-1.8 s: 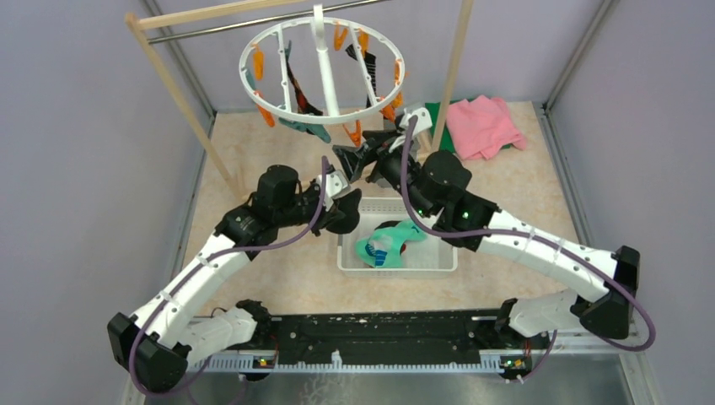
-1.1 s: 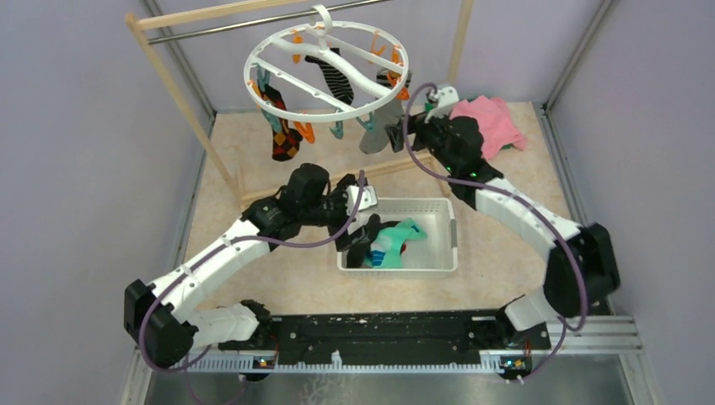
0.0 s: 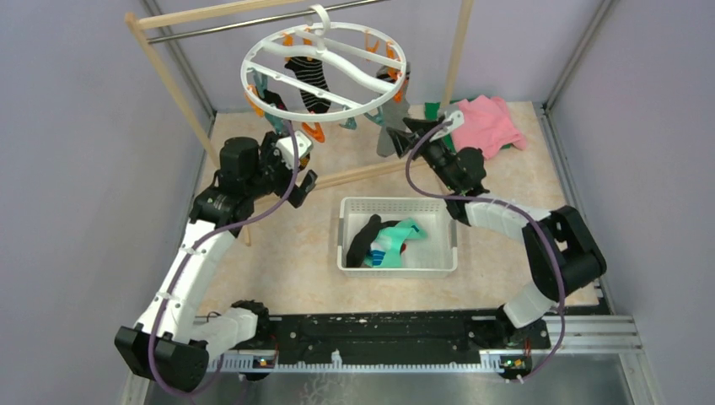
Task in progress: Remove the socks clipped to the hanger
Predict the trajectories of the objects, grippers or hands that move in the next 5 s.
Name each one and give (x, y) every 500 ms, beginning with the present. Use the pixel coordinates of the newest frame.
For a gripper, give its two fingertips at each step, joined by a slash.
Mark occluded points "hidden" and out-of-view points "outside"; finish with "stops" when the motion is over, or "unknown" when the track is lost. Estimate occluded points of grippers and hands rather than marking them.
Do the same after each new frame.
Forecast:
grey sock: (391, 117) (385, 113) (390, 124) (386, 141) (353, 174) (328, 186) (328, 187) (324, 185) (322, 190) (325, 194) (331, 197)
black sock with white stripes: (311, 82) (329, 74) (331, 76) (355, 74) (379, 88) (410, 113) (402, 110) (387, 101) hidden (401, 102) (400, 102)
red and orange argyle sock: (279, 125) (273, 120) (278, 118) (290, 114) (316, 97) (347, 83) (329, 86) (338, 88) (340, 96) (343, 86) (340, 88)
robot's left gripper: (288, 160)/(313, 184) (273, 157)/(302, 174) (272, 162)/(299, 176) (292, 190)/(310, 211) (300, 196)/(313, 222) (310, 194)/(318, 220) (314, 204)/(314, 204) (314, 201)/(314, 201) (316, 205)/(316, 205) (320, 210)/(320, 210) (328, 213)/(328, 213)
robot's right gripper: (388, 127)/(402, 118) (393, 110)/(419, 96) (386, 113)/(398, 104) (388, 120)/(389, 119) (343, 177)/(343, 176) (311, 188)/(312, 187) (309, 190)/(318, 176) (324, 172)/(339, 153) (327, 153)/(340, 132) (321, 156)/(332, 136) (326, 163)/(338, 142)

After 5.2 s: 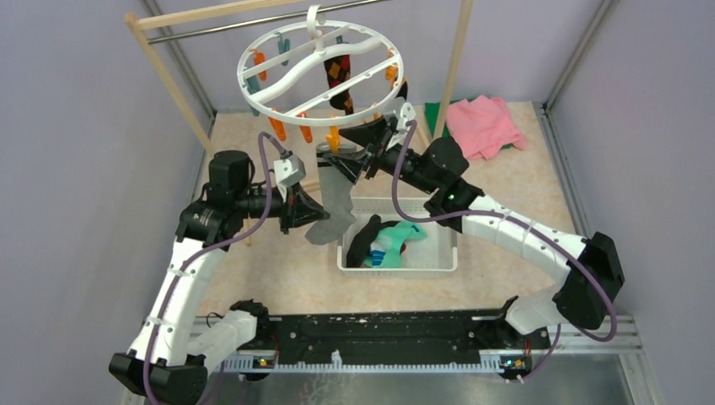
white round clip hanger: (320, 73) (316, 70) (316, 72) (317, 73) (319, 72) (320, 70) (313, 70) (316, 75) (306, 77) (297, 79) (311, 72)
grey sock: (334, 198) (336, 195) (338, 195) (338, 197) (341, 204) (368, 233) (372, 250) stops
black sock with white stripes: (399, 103) (391, 106) (386, 108) (391, 103) (392, 102) (396, 94) (388, 104) (387, 111) (370, 109) (374, 115) (377, 121)
red and orange argyle sock: (340, 87) (334, 87) (330, 86) (328, 87) (333, 85) (338, 83) (333, 84) (317, 102) (313, 104) (314, 116) (319, 87)
robot's left gripper: (329, 214)/(329, 214) (331, 214)/(331, 214) (332, 212)/(332, 212) (334, 214)/(334, 214) (337, 222)/(337, 222) (359, 236)/(359, 236) (371, 223)/(371, 259) (347, 199)/(354, 237) (297, 107)/(327, 138) (273, 112)/(310, 135) (291, 145)/(321, 171)
robot's right gripper: (324, 154)/(337, 132) (316, 141)/(327, 122) (318, 143)/(331, 122) (321, 135)/(330, 121) (322, 129)/(324, 126) (320, 130)/(323, 127) (322, 143)/(331, 132) (359, 175)/(382, 153) (376, 106)/(405, 97) (375, 106)/(389, 99) (380, 117)/(381, 117)

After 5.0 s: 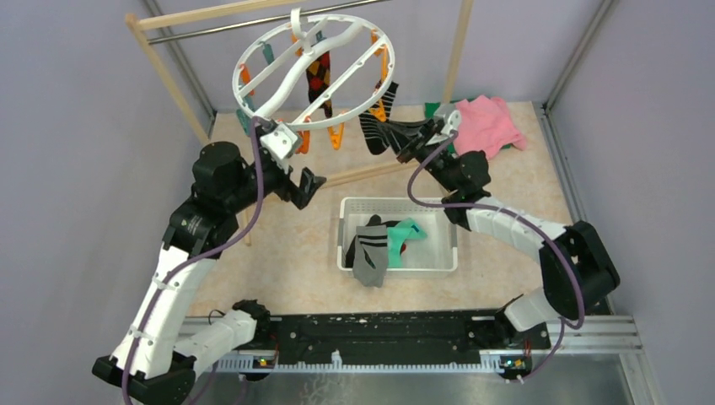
white round clip hanger: (313, 72) (294, 76) (302, 75) (301, 75) (300, 75) (301, 75) (303, 76) (306, 76) (305, 74) (299, 73) (299, 72)
black sock with white stripes: (377, 121) (345, 171) (328, 192) (329, 192) (331, 191) (333, 193) (334, 193) (333, 208) (344, 224) (370, 237) (370, 232)
red and orange argyle sock: (320, 84) (346, 112) (383, 121) (379, 114) (375, 108) (368, 112) (364, 117) (374, 134) (376, 126) (368, 101) (367, 102)
robot's left gripper: (296, 150)/(324, 177) (322, 197)/(337, 228) (326, 187)/(339, 214) (334, 195)/(334, 195) (334, 202)/(334, 202) (337, 211)/(337, 211) (337, 211)/(337, 211) (337, 209)/(337, 209) (343, 227)/(343, 227) (363, 222)/(366, 254) (371, 234)/(365, 264)
robot's right gripper: (378, 121)/(379, 120) (343, 176)/(344, 175) (330, 181)/(331, 180) (326, 189)/(329, 183) (331, 169)/(340, 148) (325, 166)/(326, 146) (319, 148)/(315, 131) (317, 134)/(315, 130) stops

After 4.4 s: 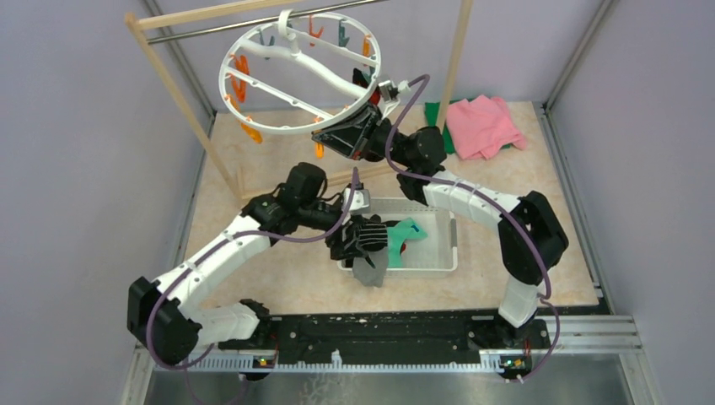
red and orange argyle sock: (368, 101) (367, 102) (367, 103) (374, 121) (360, 133) (361, 119) (360, 110) (358, 140) (360, 130) (363, 108) (357, 119)
robot's left gripper: (363, 223)/(366, 254) (368, 229)/(364, 261) (371, 226)/(370, 250) (358, 229)/(357, 260) (345, 229)/(346, 265) (340, 221)/(344, 259) (334, 219)/(339, 258) (334, 213)/(341, 253) stops
robot's right gripper: (312, 134)/(312, 132) (313, 135)/(314, 133) (314, 138)/(315, 137) (314, 142)/(315, 139) (327, 176)/(336, 158) (372, 177)/(396, 161) (356, 116)/(370, 102) (360, 138)/(360, 137) (352, 141)/(362, 123) (355, 107)/(373, 94) (374, 129)/(396, 114)

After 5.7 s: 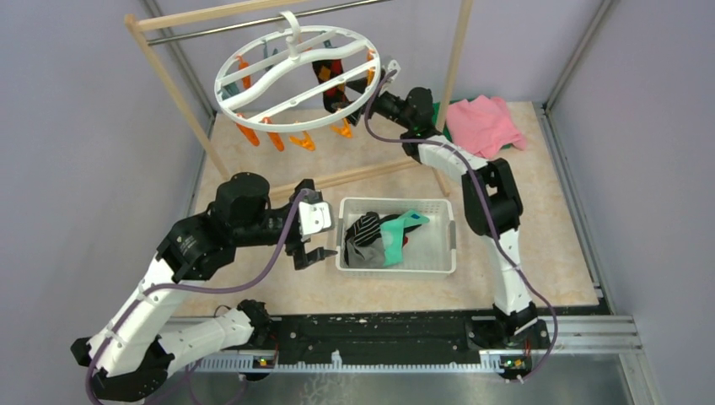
red and orange argyle sock: (332, 87) (305, 98) (323, 89) (321, 102) (334, 97) (325, 100) (327, 103) (349, 107) (385, 138) (386, 163) (356, 209)
robot's left gripper: (329, 209)/(336, 251) (318, 199)/(329, 241) (287, 151)/(315, 184) (237, 121)/(280, 144) (214, 126)/(262, 149) (228, 131)/(272, 161) (240, 136)/(280, 168) (284, 163)/(310, 202) (321, 179)/(338, 220) (332, 177)/(348, 219) (337, 200)/(345, 242)
robot's right gripper: (332, 105)/(345, 86) (342, 112)/(346, 108) (361, 121)/(383, 103) (368, 124)/(391, 108) (356, 107)/(378, 87) (330, 108)/(348, 89) (317, 122)/(322, 106) (343, 114)/(344, 113) (386, 133)/(387, 133) (378, 175)/(378, 174) (353, 211)/(354, 210)

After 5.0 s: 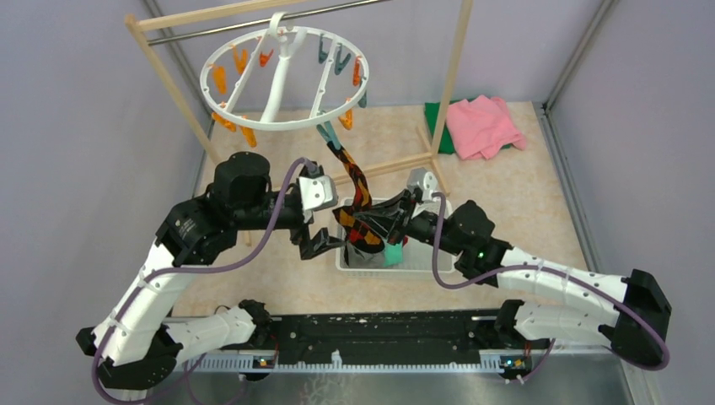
red and orange argyle sock: (356, 209) (349, 210) (342, 203) (337, 200) (334, 197) (335, 195) stops
robot's left gripper: (337, 200)/(345, 242) (331, 207)/(338, 242) (326, 216)/(326, 216) (322, 216)/(322, 216) (324, 212)/(324, 212) (327, 211)/(327, 211) (326, 210)/(326, 210) (322, 214)/(322, 214) (321, 217)/(321, 217) (323, 206)/(323, 206) (324, 206)/(324, 206)
robot's right gripper: (354, 211)/(354, 210) (341, 218)/(341, 217) (334, 212)/(342, 192) (326, 149)/(358, 123) (316, 143)/(348, 120) (314, 133)/(334, 119) (317, 124)/(324, 120) (315, 129)/(338, 114) (329, 147)/(365, 126) (323, 132)/(354, 114) (314, 131)/(344, 108)

